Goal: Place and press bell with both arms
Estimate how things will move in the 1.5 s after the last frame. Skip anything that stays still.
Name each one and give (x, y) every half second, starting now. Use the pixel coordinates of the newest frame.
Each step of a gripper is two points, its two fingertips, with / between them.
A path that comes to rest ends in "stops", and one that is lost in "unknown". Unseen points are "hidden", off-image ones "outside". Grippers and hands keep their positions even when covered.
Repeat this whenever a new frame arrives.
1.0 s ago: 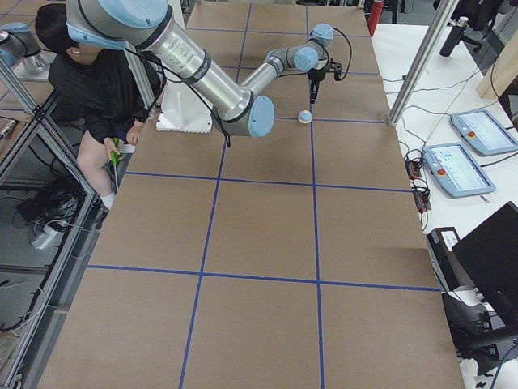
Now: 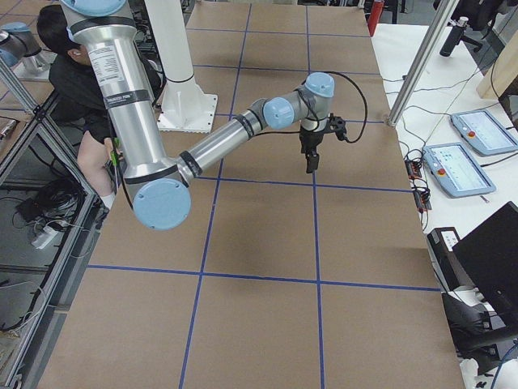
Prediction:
robot's right gripper: (304, 153)/(309, 171) (287, 204)/(295, 229) (272, 232)/(277, 260) (268, 239)/(273, 267)

